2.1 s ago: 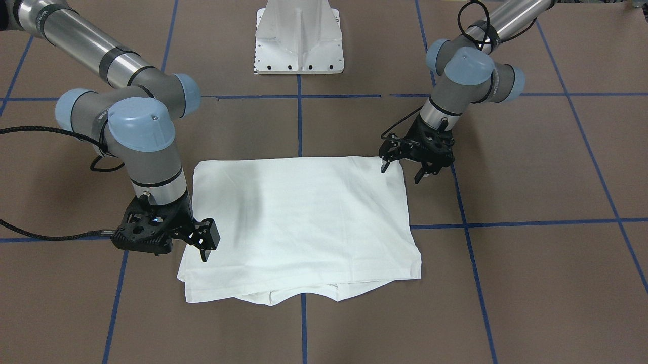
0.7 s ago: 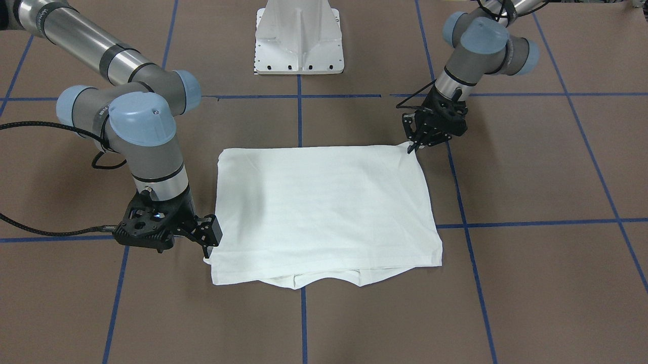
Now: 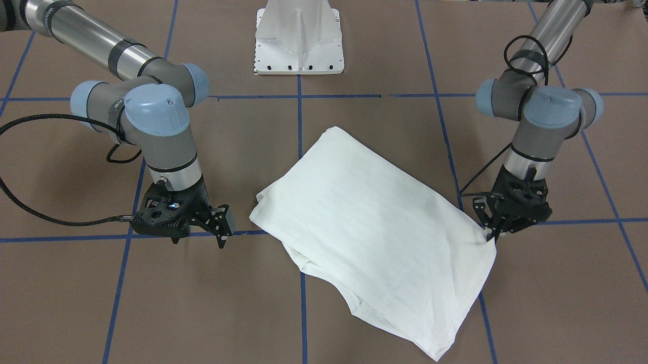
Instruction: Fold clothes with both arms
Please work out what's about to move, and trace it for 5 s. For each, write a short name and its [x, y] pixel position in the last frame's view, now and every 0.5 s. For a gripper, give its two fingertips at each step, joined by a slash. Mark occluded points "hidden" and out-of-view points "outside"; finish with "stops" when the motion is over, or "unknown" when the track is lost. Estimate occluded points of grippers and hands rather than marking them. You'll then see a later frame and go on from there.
white T-shirt: [379, 241] [379, 253] [380, 258] [380, 258] [380, 258] [380, 258] [379, 257] [378, 254] [350, 240] [322, 226] [301, 215]
robot's left gripper: [489, 239]/[488, 239] [486, 300]/[485, 300] [506, 302]/[478, 294] [521, 293]/[478, 281] [522, 291]/[479, 279] [522, 291]/[479, 279] [524, 288]/[481, 276] [525, 286]/[482, 275] [523, 285]/[480, 273] [515, 279]/[473, 266] [476, 240]/[438, 226]
robot's right gripper: [220, 246]/[179, 242] [238, 236]/[198, 232] [275, 232]/[235, 227] [319, 249]/[281, 246] [313, 247]/[281, 245] [308, 244]/[281, 243] [303, 244]/[291, 243] [291, 233]/[290, 233] [255, 174]/[254, 174] [238, 159]/[234, 159] [250, 144]/[223, 146]

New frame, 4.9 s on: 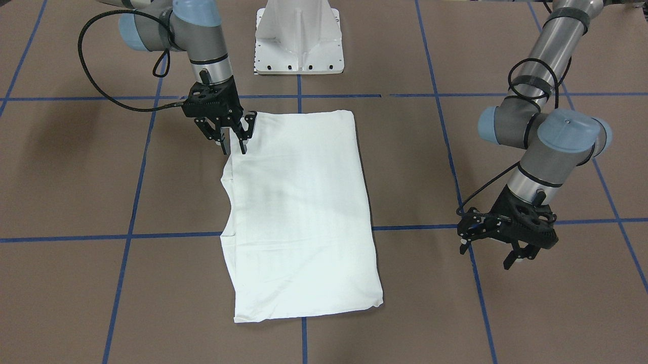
robot's left gripper: [491, 255]/[452, 240] [414, 181]/[383, 167] [367, 134]/[342, 124] [357, 126]/[338, 119] [351, 122]/[339, 118] [341, 116]/[340, 116] [339, 114]/[339, 114] stops
robot's right gripper: [248, 148]/[225, 150] [242, 126]/[207, 131] [235, 121]/[200, 127] [235, 121]/[201, 127] [233, 125]/[199, 130] [232, 127]/[201, 126] [240, 124]/[216, 115] [257, 117]/[236, 106] [255, 121]/[235, 110] [255, 123]/[236, 113] [259, 125]/[241, 115]

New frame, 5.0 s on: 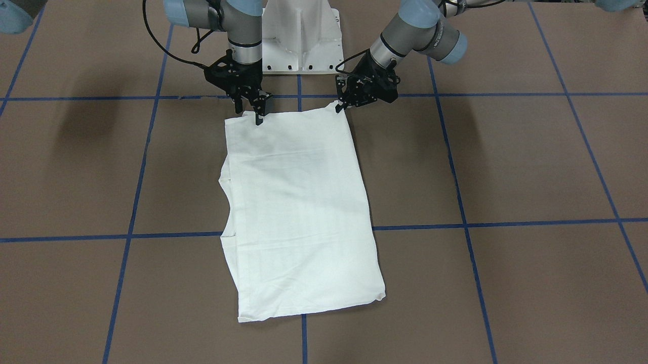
white T-shirt: [301, 214] [298, 184] [296, 153] [294, 128] [297, 129] [303, 154] [307, 167] [310, 175] [313, 181] stops
robot's left gripper: [337, 112]/[337, 111] [337, 111]/[337, 111] [334, 90]/[333, 90] [334, 30]/[334, 29] [340, 66]/[339, 65] [354, 108]/[353, 108] [361, 143]/[360, 143] [373, 171]/[373, 171] [389, 188]/[373, 186] [392, 182]/[357, 176] [381, 184]/[348, 180]
robot's right gripper: [259, 125]/[241, 115] [252, 121]/[249, 120] [247, 96]/[246, 95] [231, 46]/[230, 45] [248, 78]/[246, 77] [266, 142]/[265, 142] [268, 175]/[266, 174] [270, 190]/[269, 190] [273, 198]/[264, 195] [285, 199]/[251, 189] [284, 199]/[249, 189]

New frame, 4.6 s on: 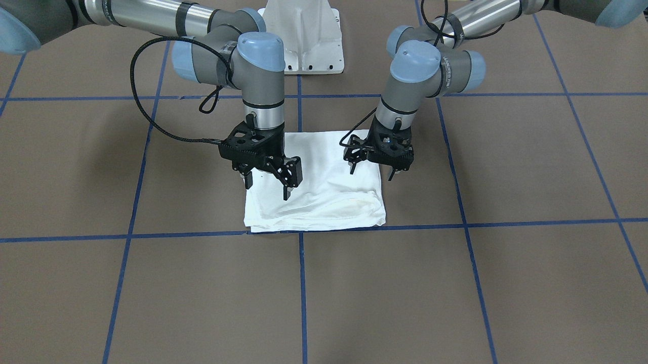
robot's left gripper: [387, 179]/[352, 172] [385, 191]/[351, 187] [412, 235]/[375, 235] [423, 247]/[384, 244] [459, 217]/[416, 208] [601, 183]/[551, 165] outside outside outside stops
robot's right gripper: [285, 199]/[250, 189] [283, 199]/[248, 189] [282, 200]/[247, 189] [276, 201]/[240, 192] [212, 212]/[168, 209] [38, 201]/outside outside outside outside outside outside

